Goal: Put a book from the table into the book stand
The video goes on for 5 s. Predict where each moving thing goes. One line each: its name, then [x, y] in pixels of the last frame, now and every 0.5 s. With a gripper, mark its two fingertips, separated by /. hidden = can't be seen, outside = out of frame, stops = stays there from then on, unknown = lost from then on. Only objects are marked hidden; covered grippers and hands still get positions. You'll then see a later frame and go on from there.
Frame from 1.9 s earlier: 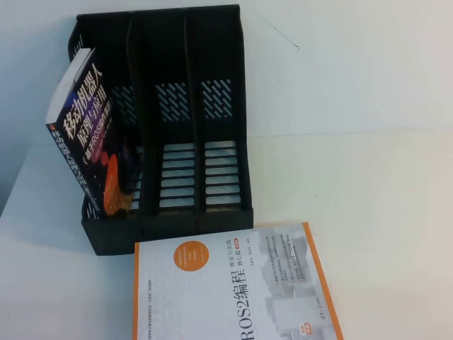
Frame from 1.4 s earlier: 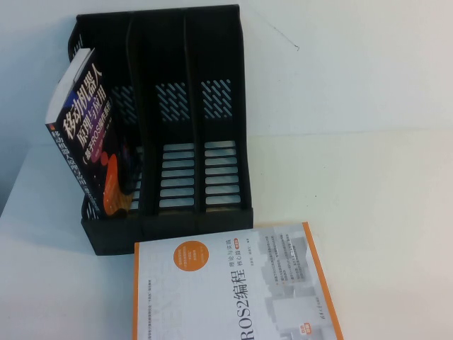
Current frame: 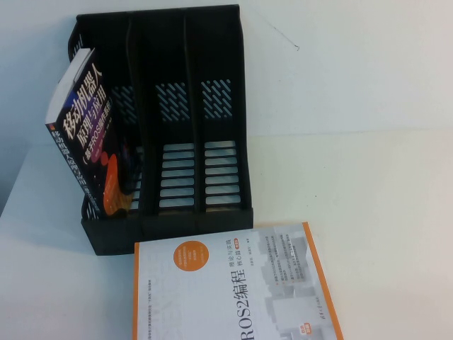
white and orange ROS2 book: [229, 299] [229, 299] [229, 299] [229, 299] [229, 299] [229, 299] [224, 299] [210, 299] [196, 300] stops
left gripper: outside outside outside outside outside outside [112, 298]/[109, 310] [114, 299]/[111, 310] [117, 300]/[113, 310] [104, 291]/[90, 313] [108, 287]/[87, 318]
right gripper: outside outside outside outside outside outside [338, 290]/[345, 306] [309, 289]/[315, 303] [280, 288]/[285, 300] [317, 253]/[320, 268] [344, 246]/[347, 264]

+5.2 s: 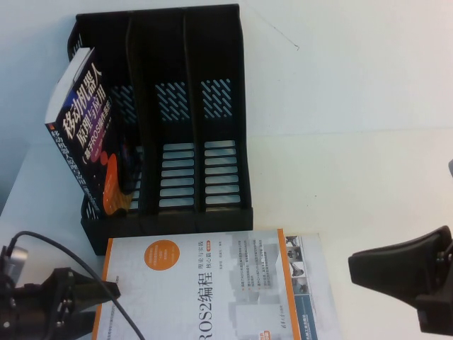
white and orange ROS2 book: [196, 300] [198, 299] [200, 295] [172, 257] [93, 114] [91, 62] [112, 76] [122, 86] [123, 82] [121, 70] [139, 97]
left gripper: [120, 290]/[99, 320] [142, 299]/[134, 312] [139, 292]/[134, 303] [121, 242]/[117, 251] outside [75, 4]/[69, 11] [89, 15]/[81, 22] [101, 29]/[91, 35] [101, 25]/[91, 30] [98, 9]/[88, 16] [126, 32]/[108, 36]
right gripper: [349, 261]/[352, 279] [350, 269]/[353, 288] [350, 269]/[353, 288] [350, 269]/[353, 288] [350, 269]/[353, 288] [349, 266]/[353, 285] [348, 261]/[351, 281] [346, 258]/[350, 278] [346, 256]/[349, 276] stops

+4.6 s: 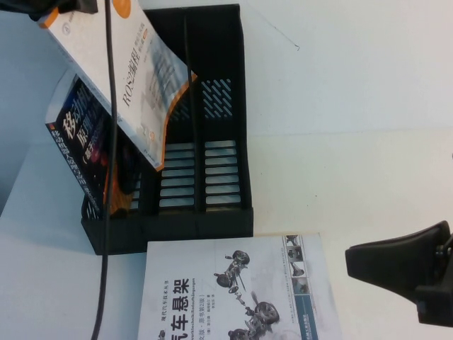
white and orange ROS2 book: [120, 67] [143, 105] [156, 126] [155, 122] [153, 118] [154, 118] [154, 118] [160, 117] [177, 118] stops
left gripper: [98, 6]/[88, 13] [133, 38]/[113, 42] [130, 71]/[110, 85] [71, 108]/[68, 148] [11, 145]/[26, 211] outside outside outside outside outside outside

